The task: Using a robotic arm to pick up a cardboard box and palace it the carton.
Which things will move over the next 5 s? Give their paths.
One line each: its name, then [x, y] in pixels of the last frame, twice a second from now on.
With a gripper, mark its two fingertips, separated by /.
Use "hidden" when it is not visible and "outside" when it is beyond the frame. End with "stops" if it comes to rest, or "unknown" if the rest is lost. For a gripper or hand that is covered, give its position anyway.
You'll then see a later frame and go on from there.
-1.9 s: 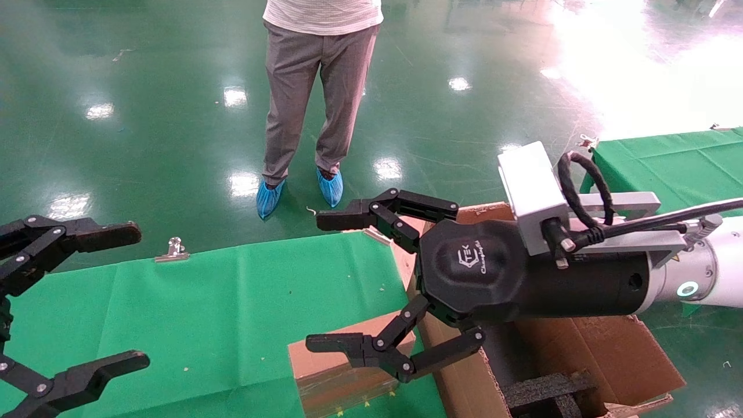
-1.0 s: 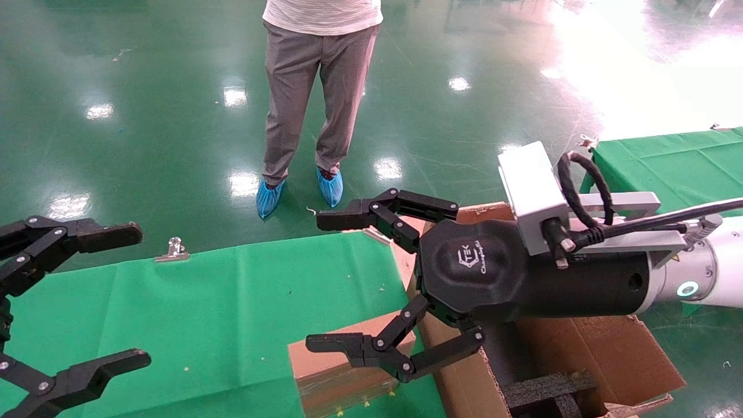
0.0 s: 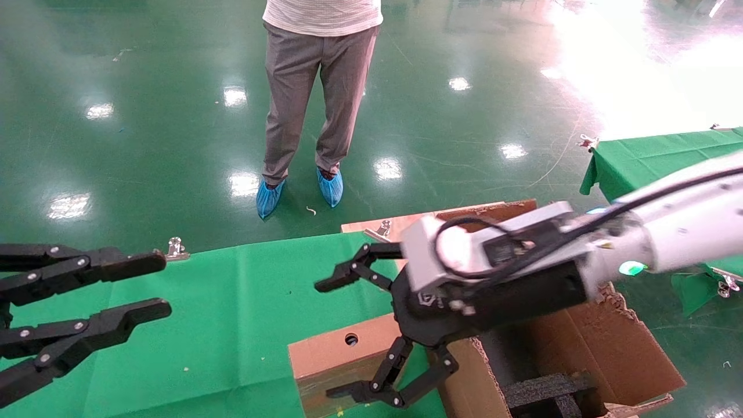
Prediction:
small cardboard box: [351, 365] [351, 365] [351, 365] [351, 365] [351, 365] [352, 369] [355, 375] [361, 331] [419, 291] [477, 251] [535, 211]
robot's left gripper: [71, 338]/[69, 285] [76, 317]/[76, 302] [77, 312]/[76, 306] [76, 312]/[76, 306] [76, 318]/[75, 301] [70, 341]/[67, 282] [52, 371]/[50, 265] [42, 384]/[41, 260] stops
robot's right gripper: [334, 381]/[325, 300] [355, 380]/[339, 317] [370, 382]/[345, 328] [377, 384]/[347, 337] [377, 383]/[348, 337] [372, 381]/[350, 345] [365, 374]/[354, 355] [367, 311]/[358, 295] [365, 217]/[357, 199] [433, 185]/[427, 167] [544, 203]/[540, 186]

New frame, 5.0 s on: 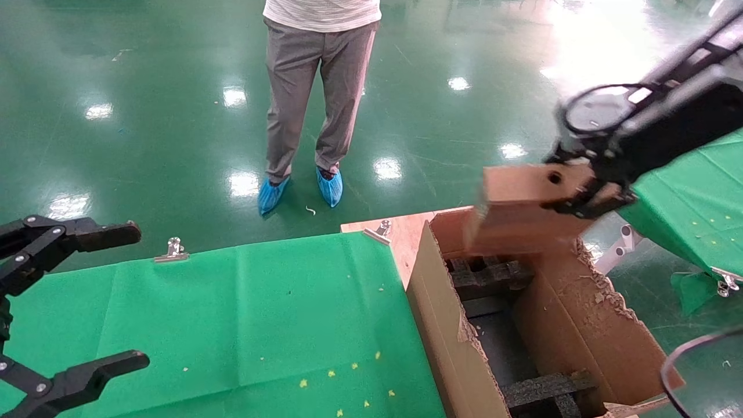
small cardboard box: [535, 211] [565, 254] [587, 278] [594, 283] [594, 284] [596, 287] [594, 291] [583, 297] [573, 305] [565, 313] [561, 319]
robot's right gripper: [544, 203]/[540, 186] [574, 245]/[575, 230] [598, 271]/[605, 260] [599, 271]/[607, 261] [604, 269]/[614, 261] [609, 265]/[622, 261] [599, 268]/[611, 264] [585, 277]/[597, 272] [573, 289]/[584, 285] [562, 299]/[573, 296] [555, 315]/[566, 311]

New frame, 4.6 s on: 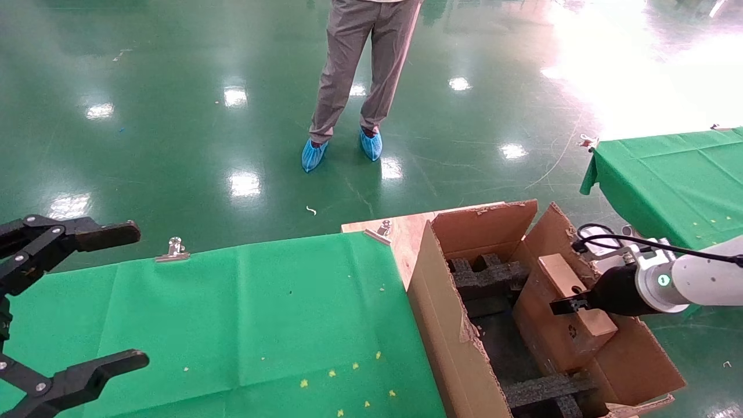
small cardboard box: [563, 315] [561, 320] [559, 326] [556, 331] [548, 332] [538, 333] stops
robot's right gripper: [560, 301]/[571, 298] [555, 319]/[566, 315] [556, 331]/[565, 327] [555, 333]/[565, 329] [551, 335]/[570, 327] [547, 327]/[577, 315] [526, 268]/[559, 255] [484, 202]/[517, 186] [440, 188]/[473, 169] [413, 196]/[444, 173] [363, 225]/[389, 189]

